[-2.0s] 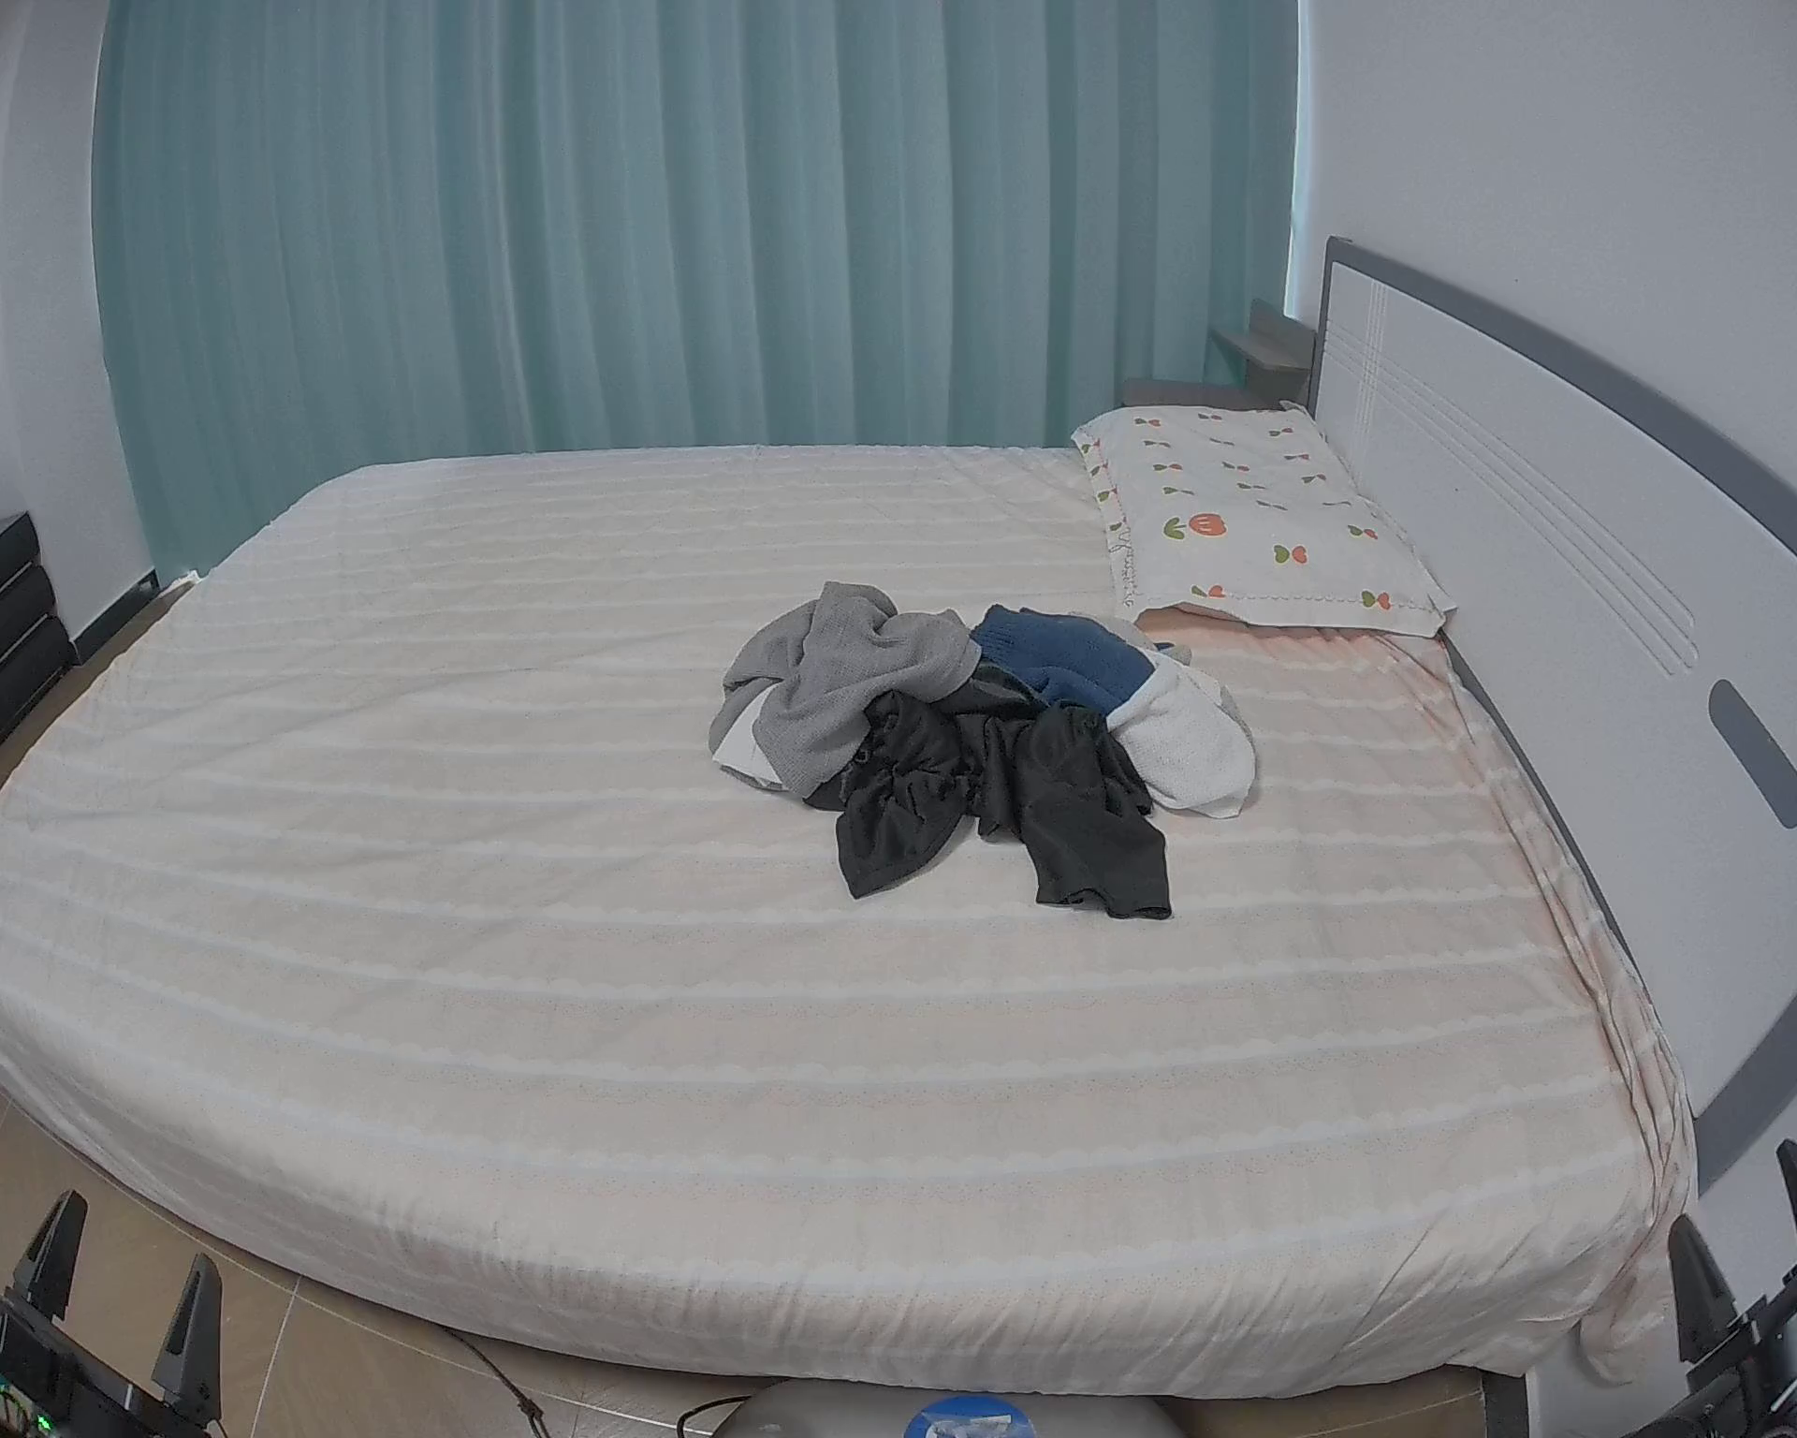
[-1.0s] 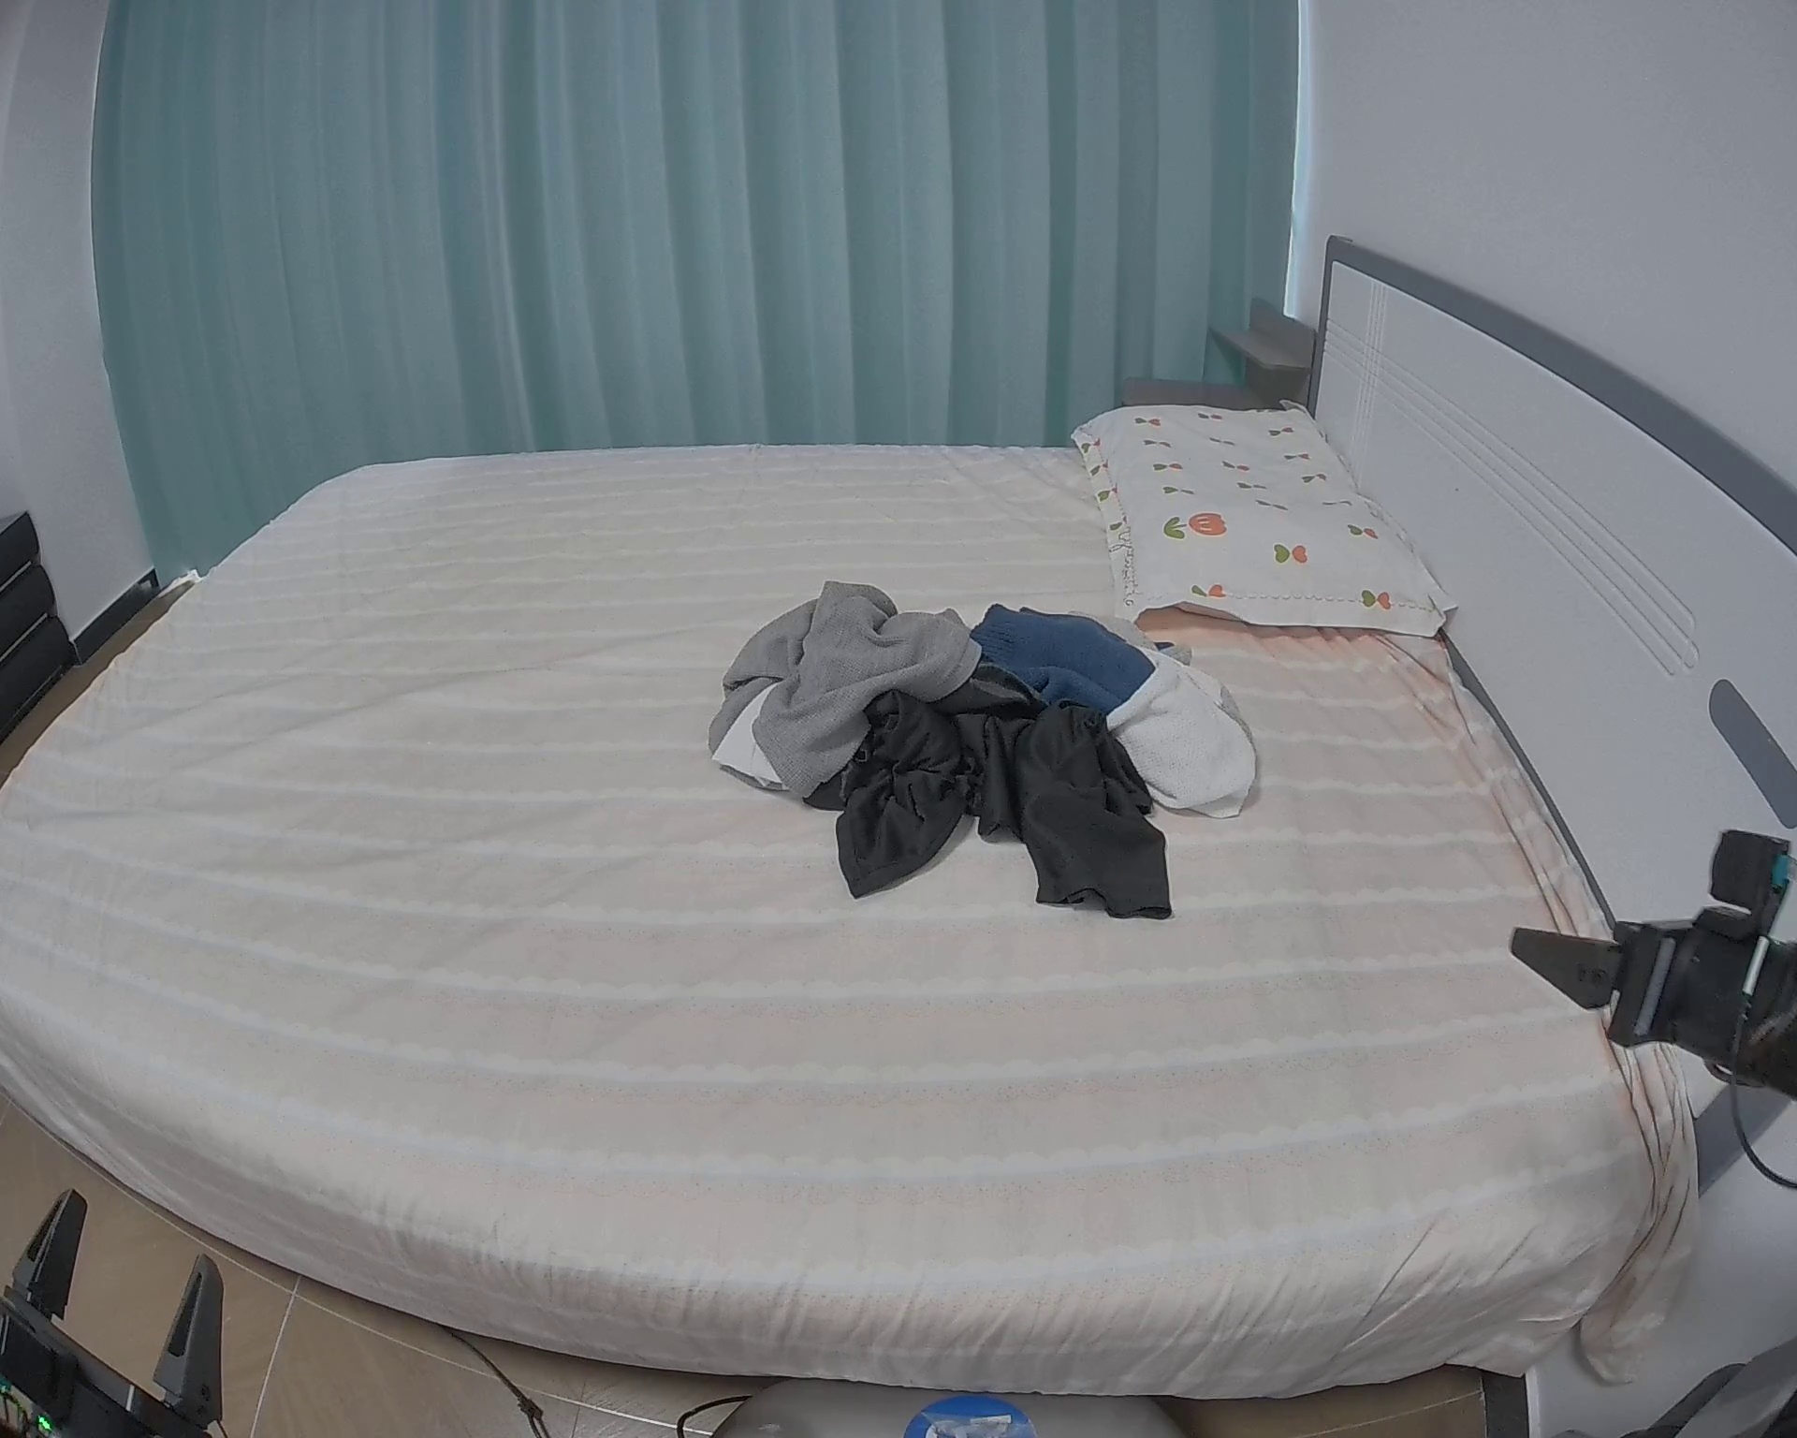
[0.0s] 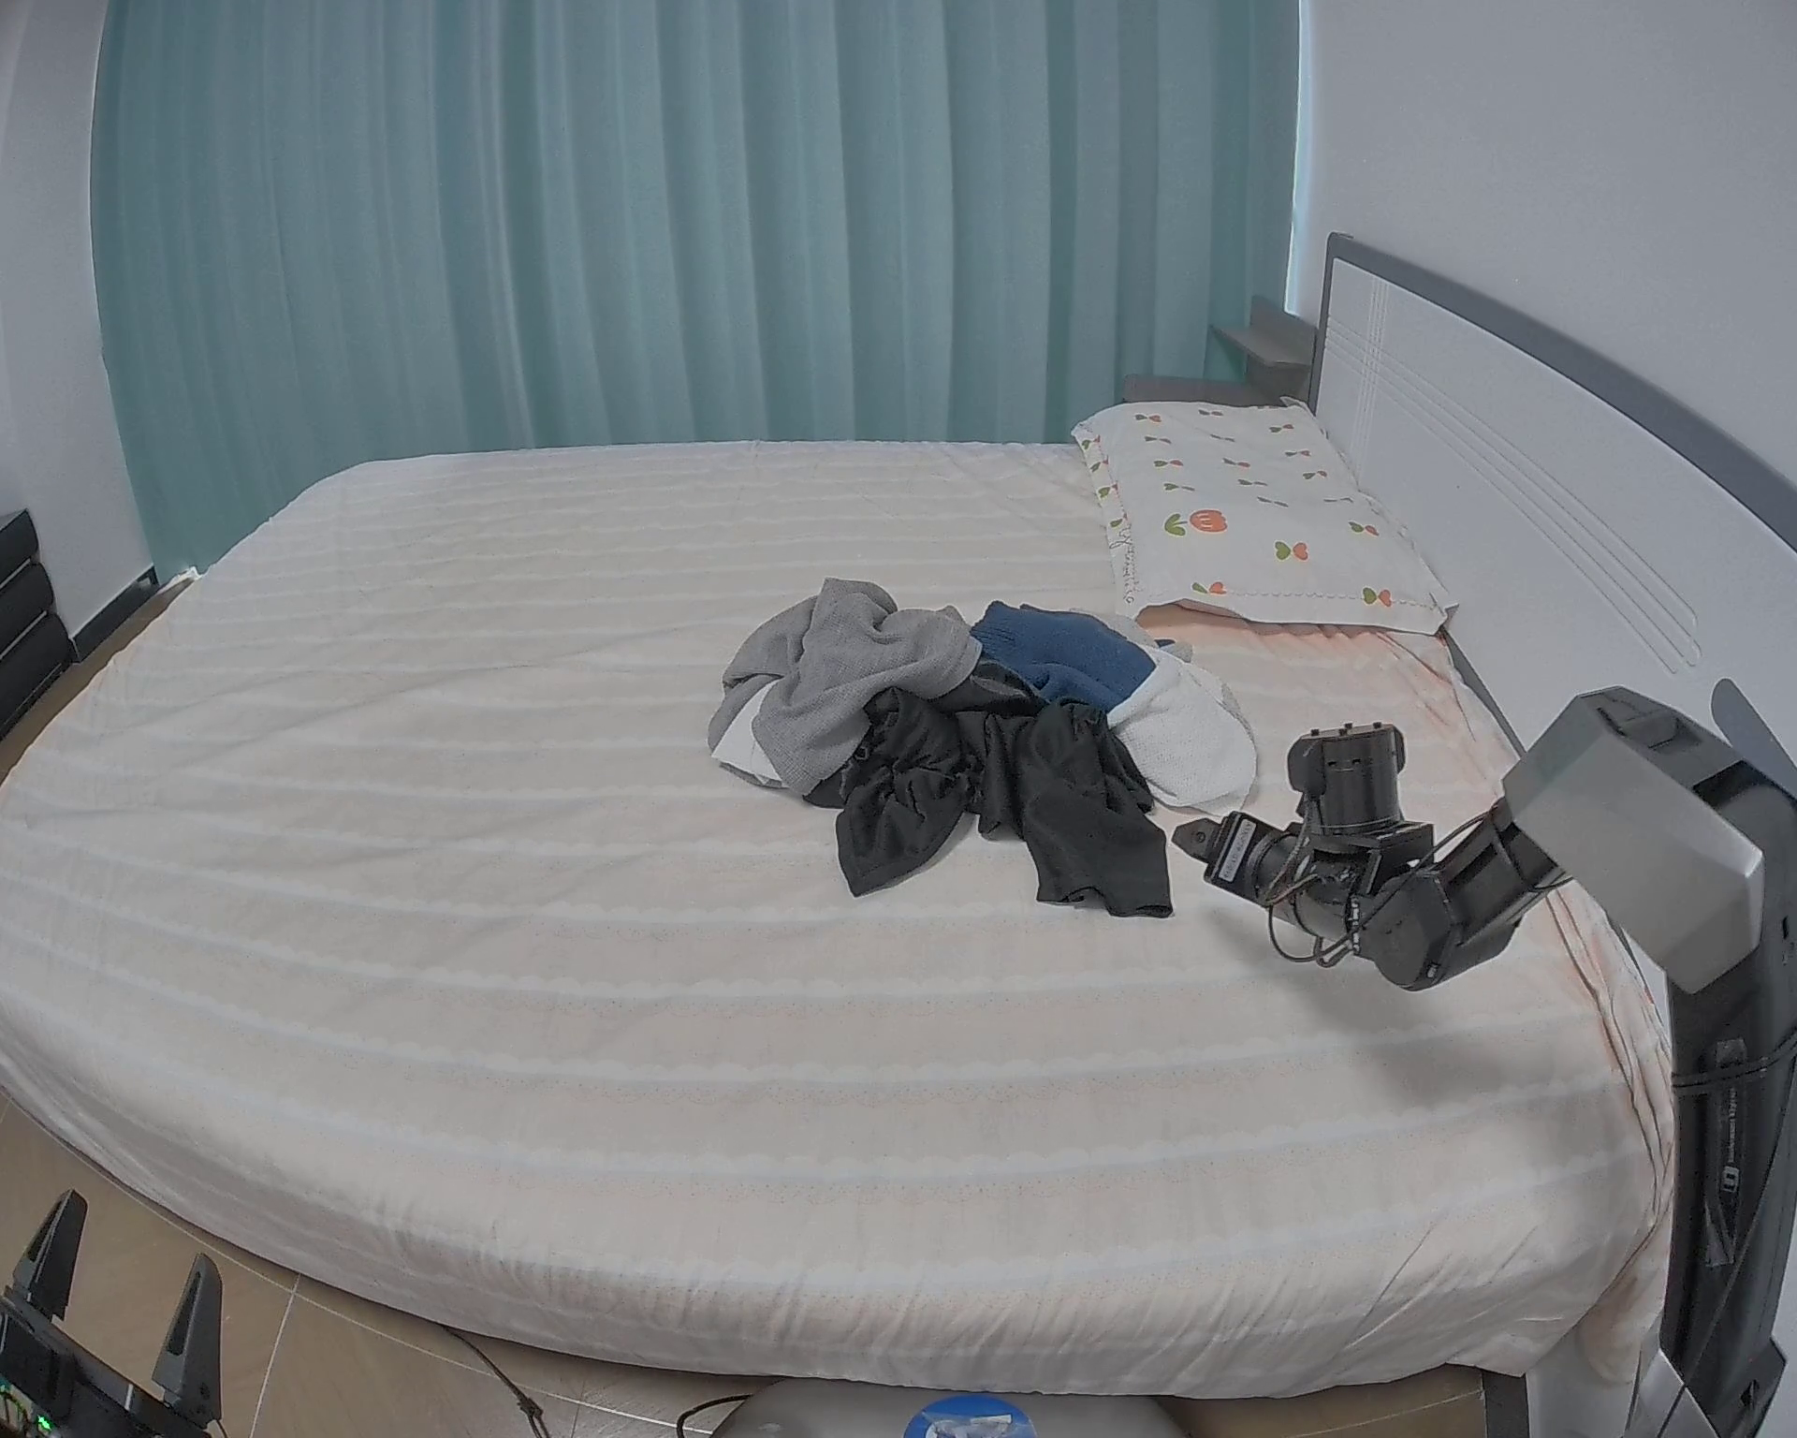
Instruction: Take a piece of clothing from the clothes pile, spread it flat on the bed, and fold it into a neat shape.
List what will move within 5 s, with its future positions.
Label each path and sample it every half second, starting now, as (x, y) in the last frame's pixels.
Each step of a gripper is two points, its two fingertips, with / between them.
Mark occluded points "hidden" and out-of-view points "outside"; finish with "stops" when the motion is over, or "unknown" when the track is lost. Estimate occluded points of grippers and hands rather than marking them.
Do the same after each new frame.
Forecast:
black T-shirt: (1005, 795) (1005, 795) (1005, 795) (1005, 793) (1018, 807) (1021, 830) (1014, 857) (1031, 878) (1048, 899) (1067, 916) (1094, 918)
robot's left gripper: (84, 1199)/(208, 1261) (83, 1198)/(208, 1261) (84, 1199)/(208, 1261) (84, 1199)/(208, 1261) (83, 1198)/(209, 1262) (21, 1126)/(138, 1207) (135, 973)/(257, 1062) (460, 950)/(611, 999) (748, 945)/(905, 972) (832, 972)/(982, 985) (811, 973)/(953, 975)
robot's right gripper: (1176, 827)/(1272, 872) (1109, 848)/(1200, 892) (1089, 850)/(1179, 892) (1131, 875)/(1136, 877) (1138, 922)/(1144, 925) (1194, 951)/(1200, 954) (1209, 871)/(1214, 874) (1193, 863)/(1198, 866) (1198, 834)/(1204, 837) (1173, 814)/(1178, 818) (1270, 735)/(1272, 740)

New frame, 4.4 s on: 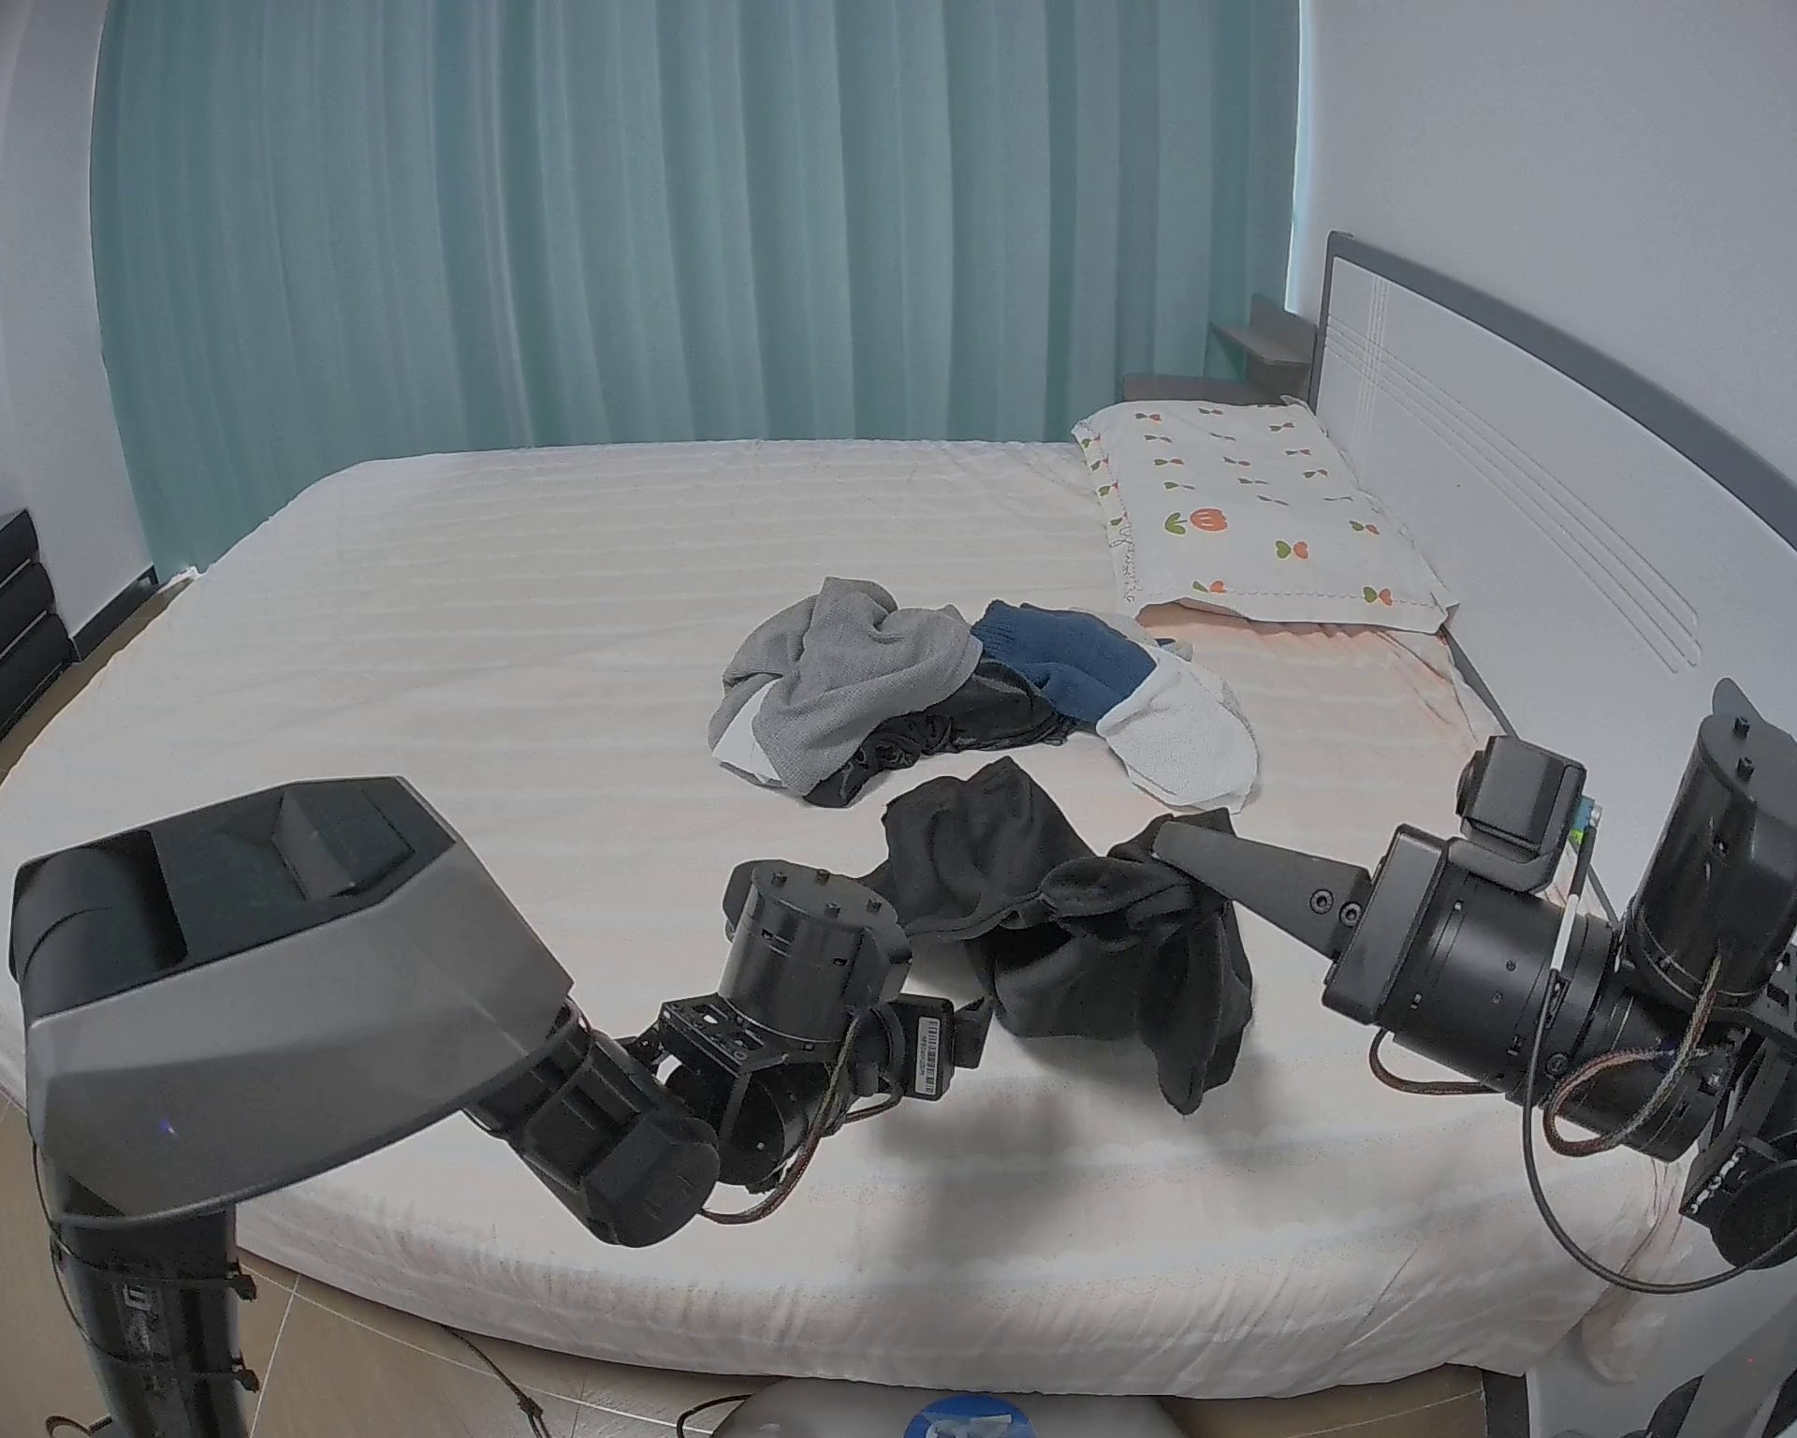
black T-shirt: (1061, 916) (1088, 918) (1115, 920) (1132, 916) (1108, 888) (1063, 812) (1012, 936) (971, 994) (960, 992) (971, 975) (1024, 946)
robot's left gripper: (827, 984)/(979, 1002) (815, 971)/(958, 975) (808, 984)/(941, 973) (861, 977)/(882, 973) (785, 847)/(793, 844) (661, 657)/(668, 651) (604, 905)/(611, 899) (610, 965)/(616, 960) (637, 978)/(643, 972) (605, 938)/(611, 931) (585, 912)/(590, 905)
robot's right gripper: (1174, 817)/(1179, 821) (1242, 752)/(1245, 757) (1325, 703)/(1327, 709) (1310, 726)/(1313, 731) (1277, 625)/(1281, 631) (1286, 356)/(1290, 365) (1260, 707)/(1265, 713) (1251, 810)/(1256, 815) (1242, 831)/(1247, 836) (1256, 816)/(1262, 821) (1287, 736)/(1292, 742)

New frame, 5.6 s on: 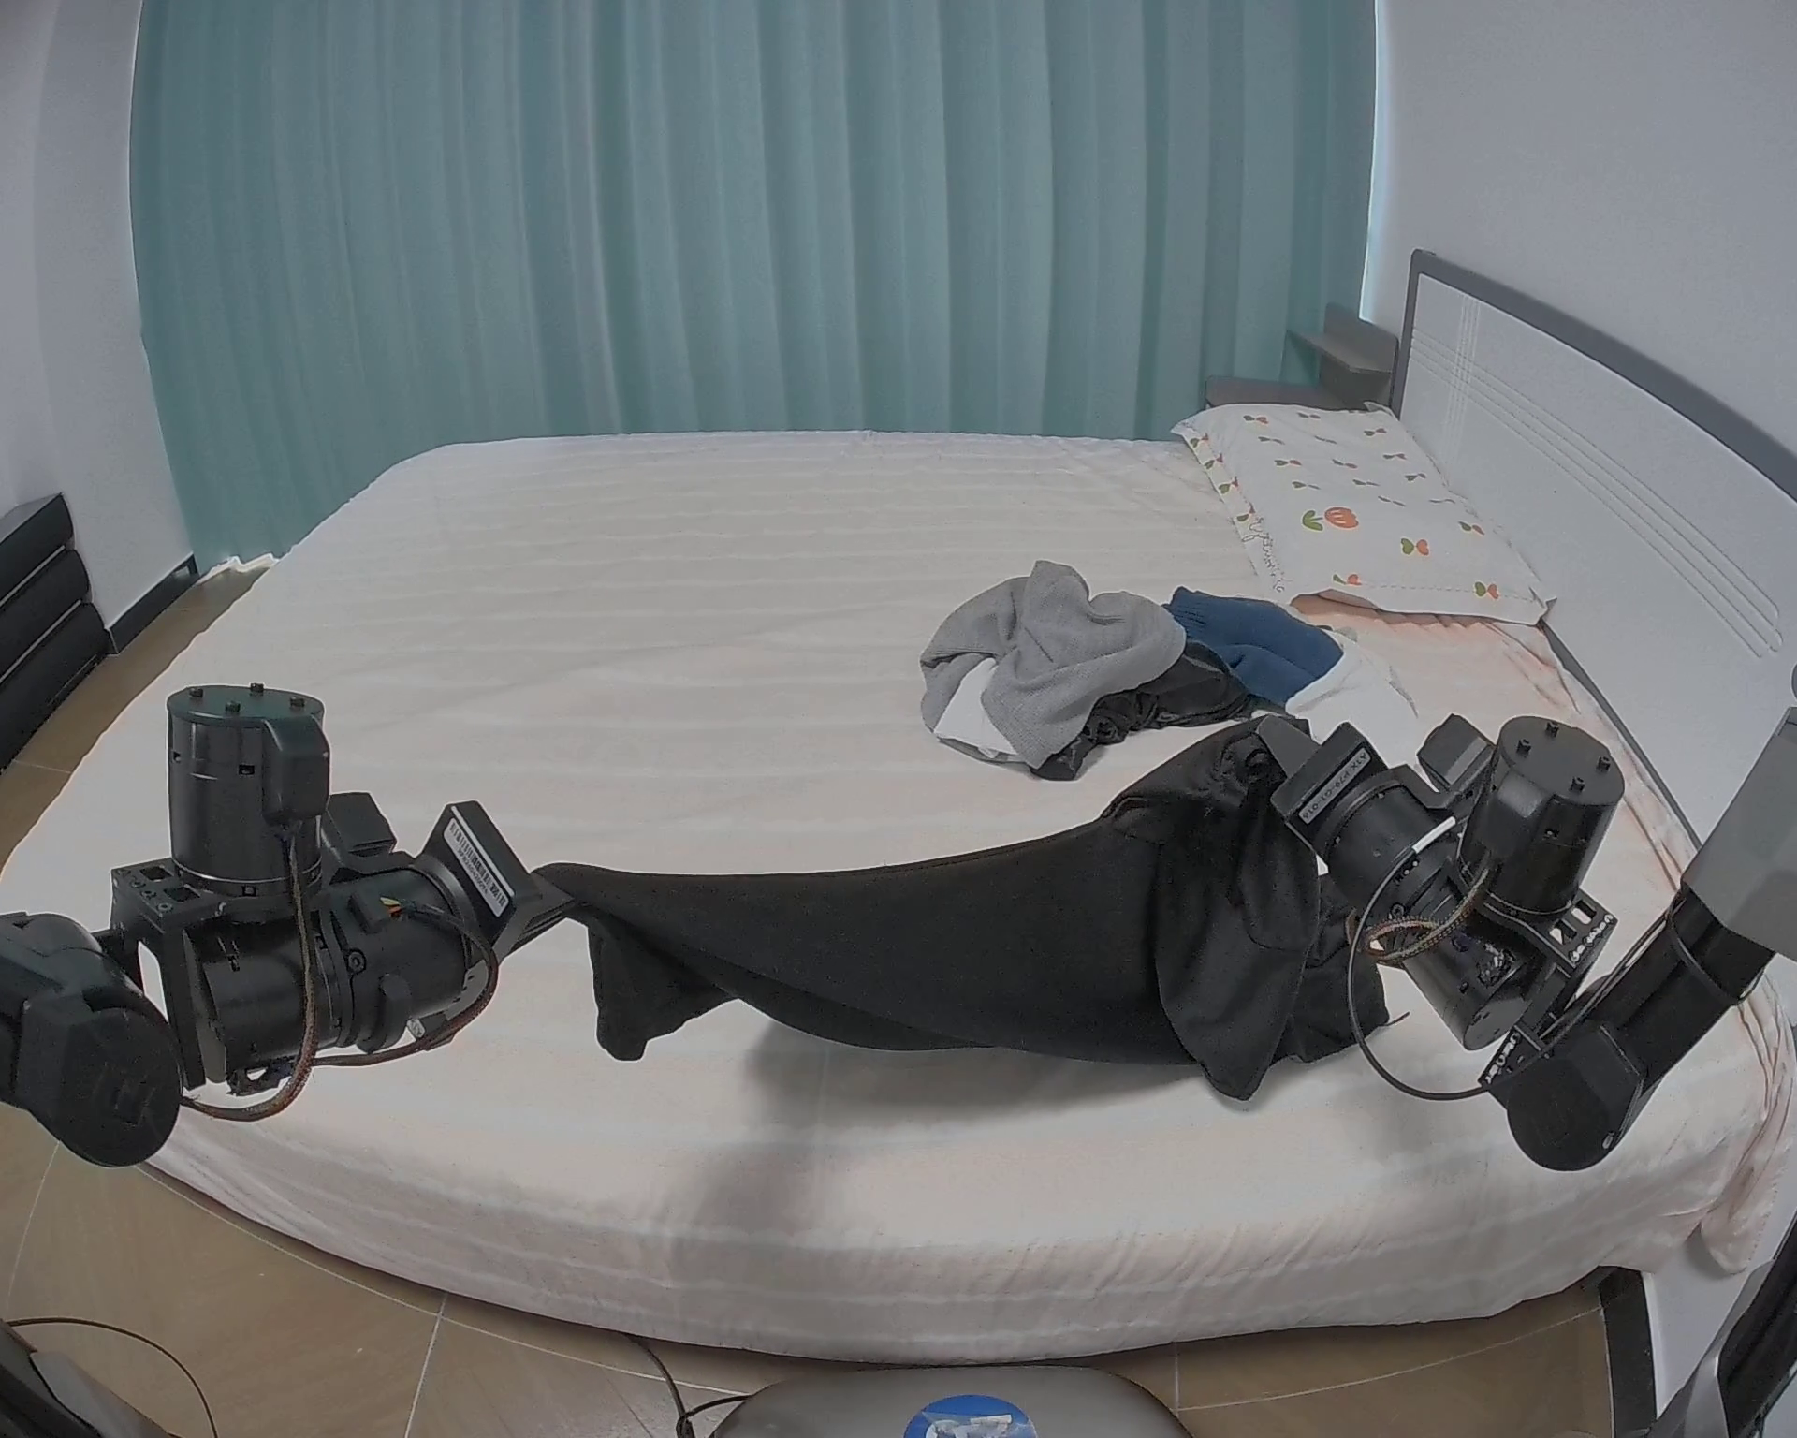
black T-shirt: (1039, 938) (1033, 944) (1030, 944) (1030, 945) (1030, 946) (1036, 915) (1005, 806) (987, 768) (994, 808) (1001, 849) (1002, 916)
robot's left gripper: (574, 900)/(579, 893) (571, 898)/(576, 891) (564, 892)/(569, 885) (558, 888)/(563, 881) (560, 891)/(565, 884) (562, 866)/(567, 859) (520, 742)/(525, 733) (479, 452)/(485, 441) (604, 495)/(609, 487) (679, 607)/(684, 600) (718, 763)/(739, 741)
robot's right gripper: (1276, 717)/(1282, 723) (1267, 722)/(1272, 728) (1269, 705)/(1273, 711) (1274, 693)/(1278, 700) (1274, 701)/(1279, 707) (1290, 676)/(1295, 681) (1412, 433)/(1417, 441) (1553, 66)/(1558, 77) (1435, 216)/(1440, 224) (1351, 402)/(1356, 408) (1249, 633)/(1270, 650)

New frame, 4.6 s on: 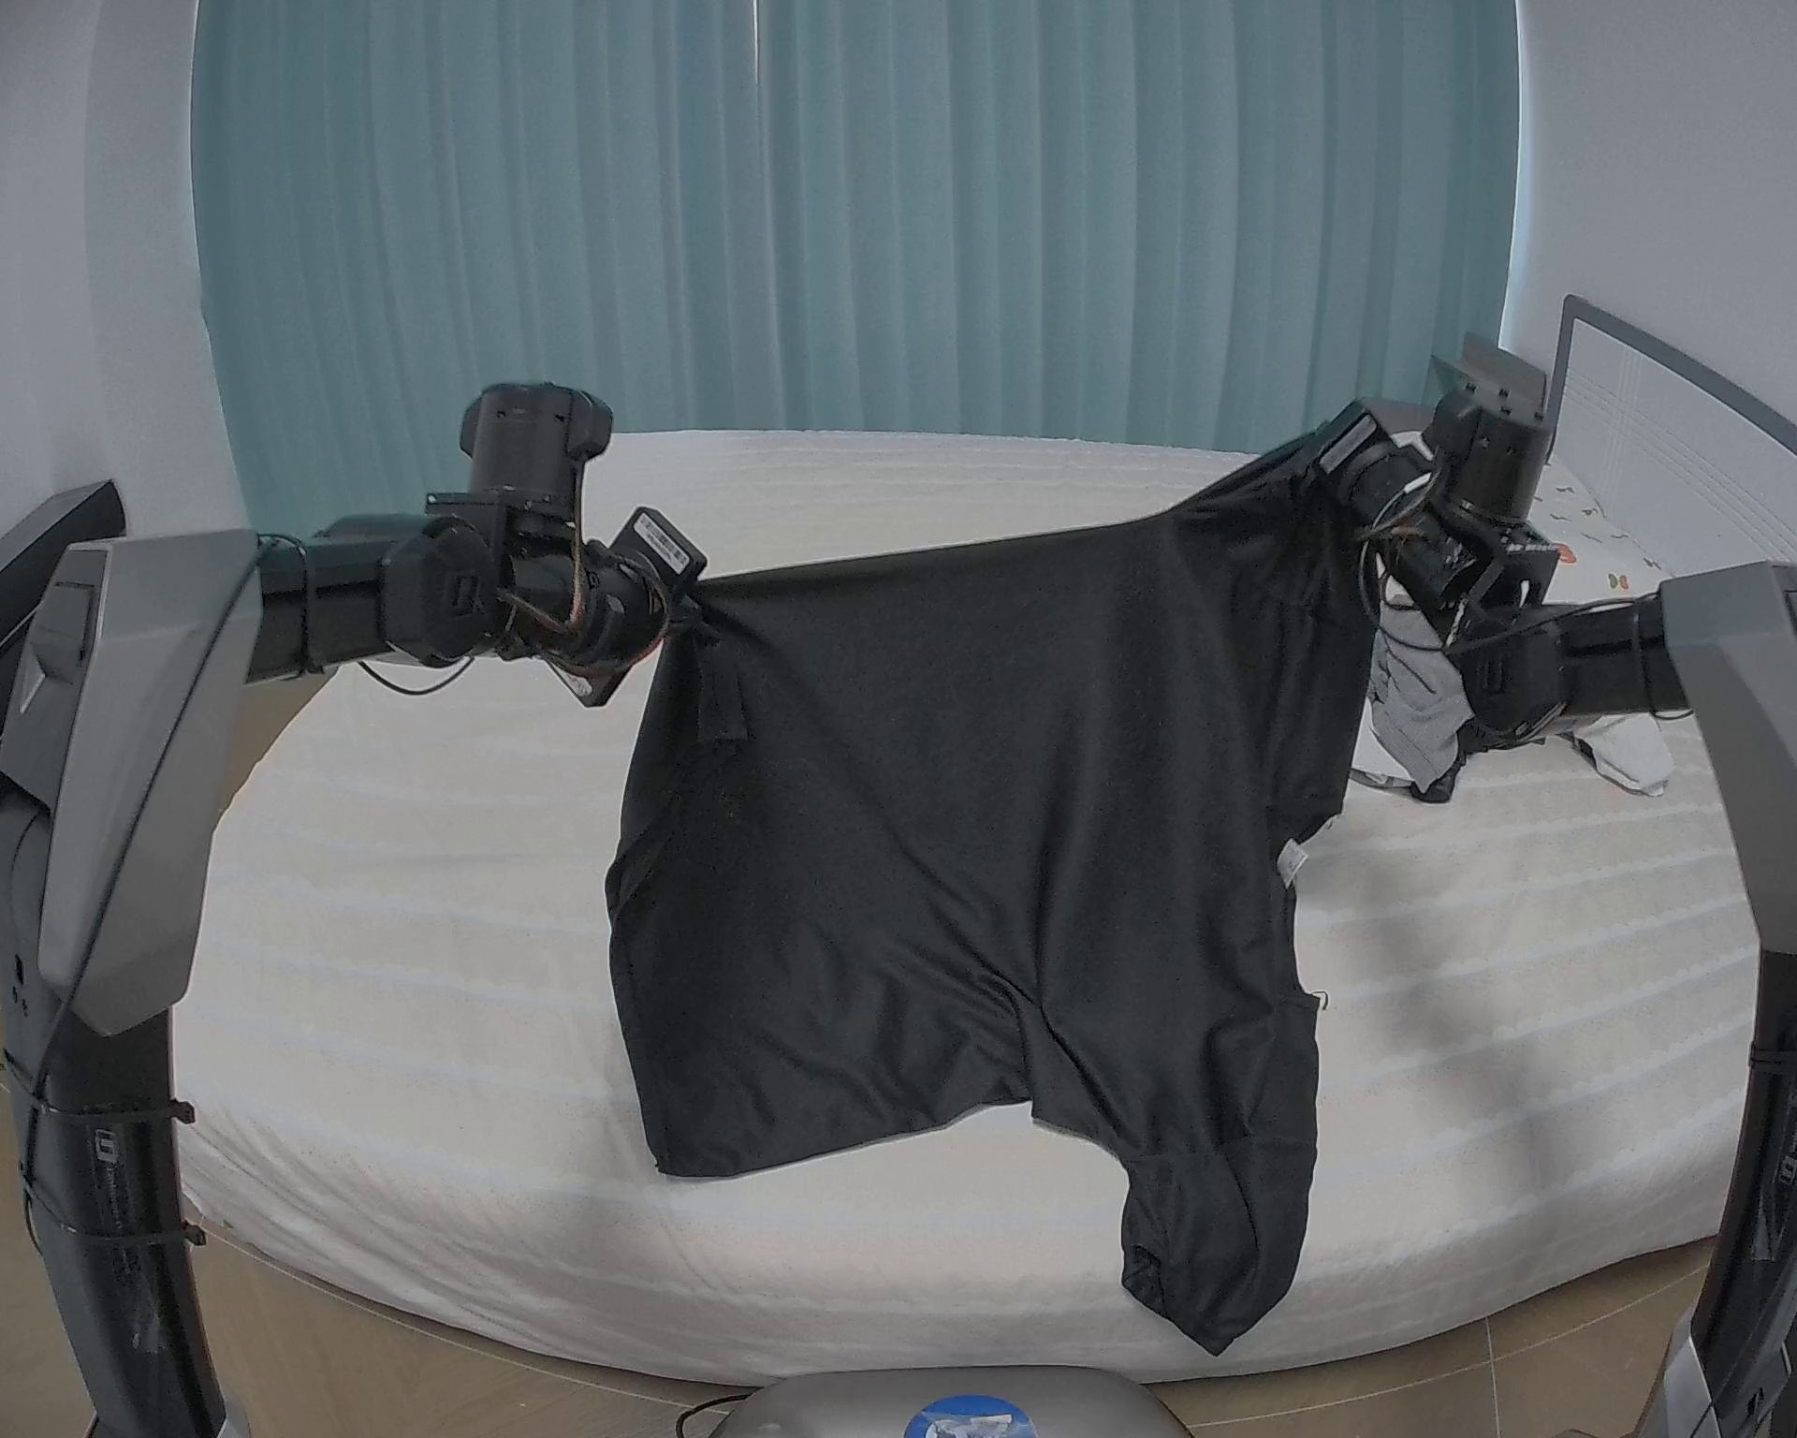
black T-shirt: (1002, 857) (1002, 931) (1002, 1005) (1002, 1005) (1002, 1005) (1002, 1005) (1002, 1005) (1002, 1005) (1002, 1006) (993, 1013) (963, 1034)
robot's left gripper: (690, 638)/(695, 632) (710, 796)/(762, 740) (647, 860)/(724, 772) (616, 947)/(698, 848) (598, 1042)/(673, 942) (584, 1124)/(672, 1042) (609, 1168)/(715, 1107) (628, 1167)/(741, 1112) (658, 1188)/(759, 1146) (604, 1164)/(611, 1161) (452, 1167)/(459, 1166)
robot's right gripper: (1330, 450)/(1335, 456) (1225, 644)/(1277, 687) (1236, 712)/(1315, 773) (1268, 827)/(1346, 889) (1264, 957)/(1337, 1021) (1271, 1020)/(1344, 1082) (1269, 1040)/(1343, 1099) (1265, 1045)/(1339, 1104) (1265, 1056)/(1341, 1114) (1266, 1083)/(1347, 1131) (1258, 1055)/(1335, 1102)

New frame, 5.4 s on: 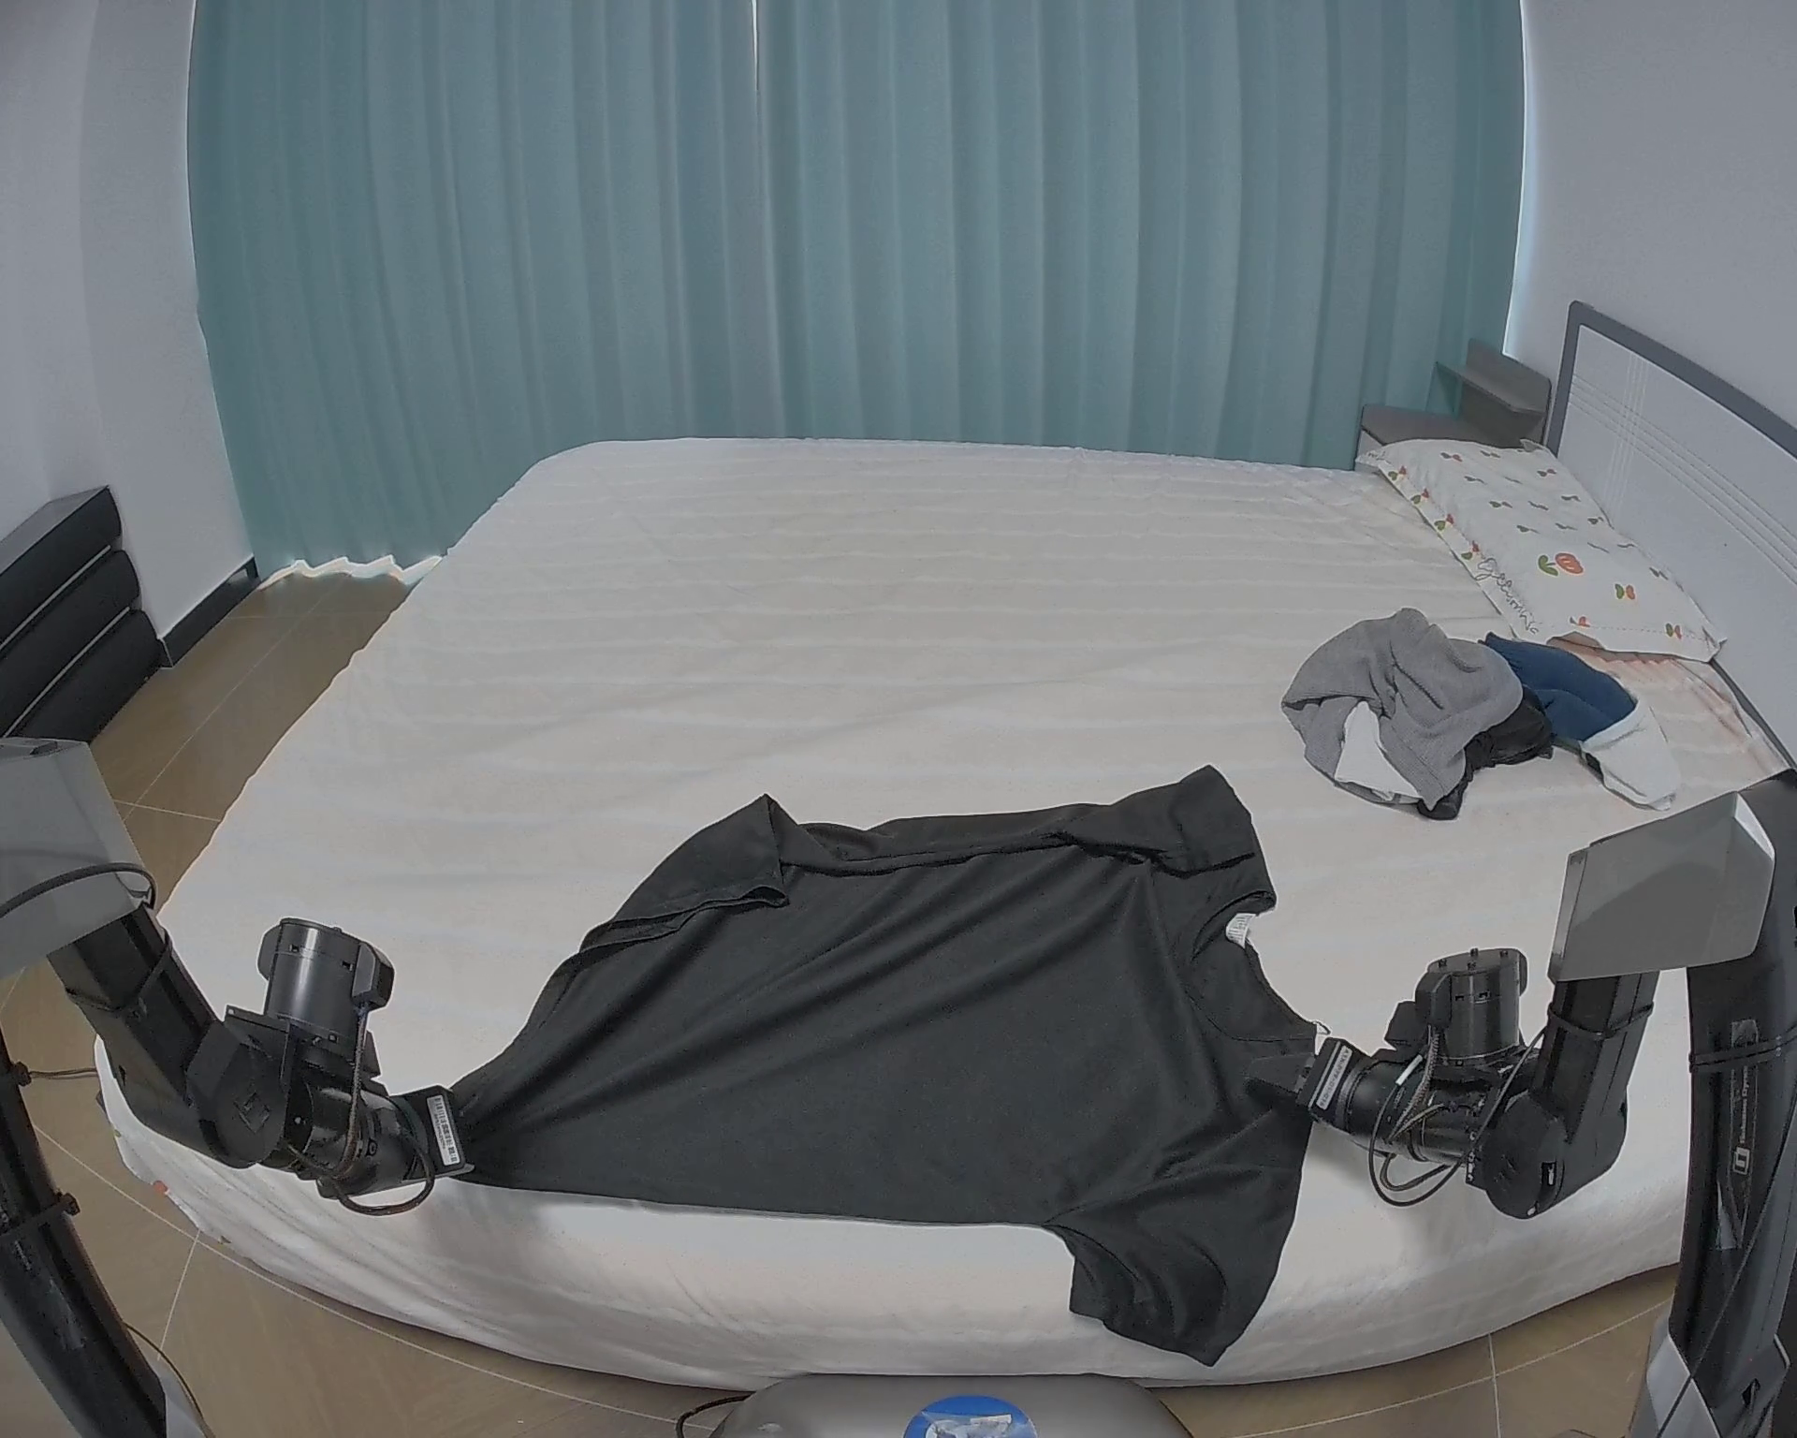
black T-shirt: (941, 1034) (949, 1034) (955, 1036) (955, 1039) (955, 1039) (955, 1034) (952, 1036) (949, 1039) (949, 1039) (966, 1036) (988, 1059)
robot's left gripper: (436, 1163)/(444, 1161) (461, 1204)/(469, 1203) (487, 1214)/(495, 1212) (501, 1198)/(508, 1197) (500, 1185)/(507, 1183) (502, 1153)/(508, 1149) (502, 1180)/(509, 1177) (458, 1199)/(548, 1160) (433, 1148)/(533, 1089) (433, 1134)/(528, 1066) (477, 1108)/(571, 1031)
robot's right gripper: (1267, 1059)/(1304, 1083) (1347, 1051)/(1351, 1054) (1336, 1032)/(1373, 1058) (1324, 999)/(1394, 1053) (1294, 990)/(1369, 1041) (1290, 995)/(1360, 1054) (1297, 989)/(1363, 1052) (1294, 991)/(1357, 1059) (1294, 992)/(1355, 1062) (1295, 985)/(1356, 1055) (1311, 952)/(1368, 1027)

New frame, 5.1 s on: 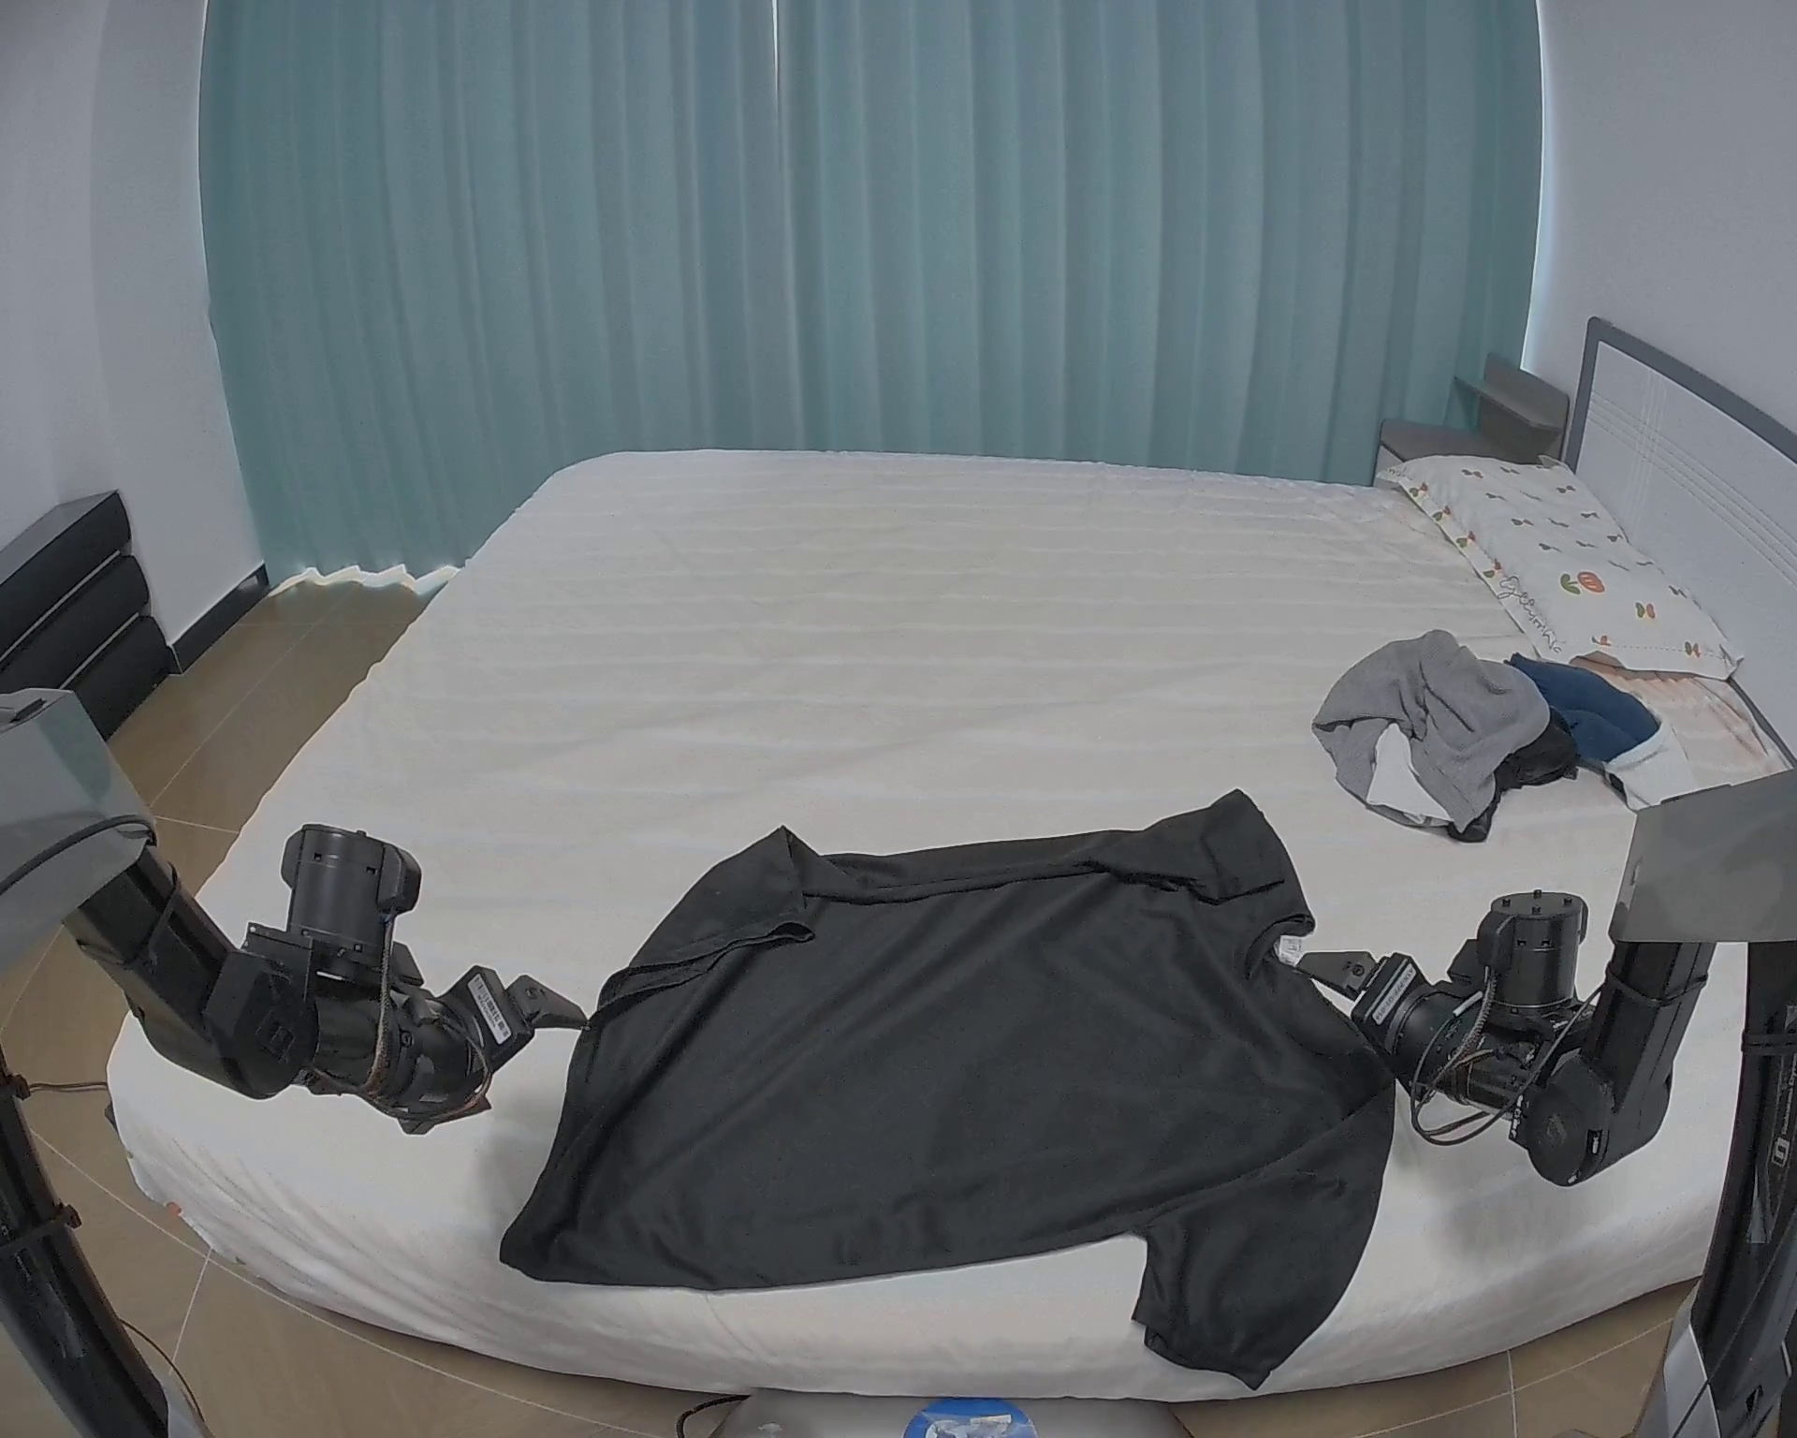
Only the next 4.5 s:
robot's left gripper: (487, 1094)/(579, 1014) (566, 1032)/(658, 947) (697, 985)/(799, 909) (753, 988)/(852, 919) (773, 931)/(778, 928) (730, 926)/(751, 906) (756, 967)/(846, 890) (748, 989)/(837, 907) (759, 986)/(849, 903) (790, 961)/(802, 951)
robot's right gripper: (1312, 949)/(1368, 1024) (1309, 955)/(1364, 1031) (1308, 955)/(1354, 1038) (1303, 962)/(1349, 1043) (1298, 971)/(1345, 1051) (1297, 973)/(1344, 1053) stops

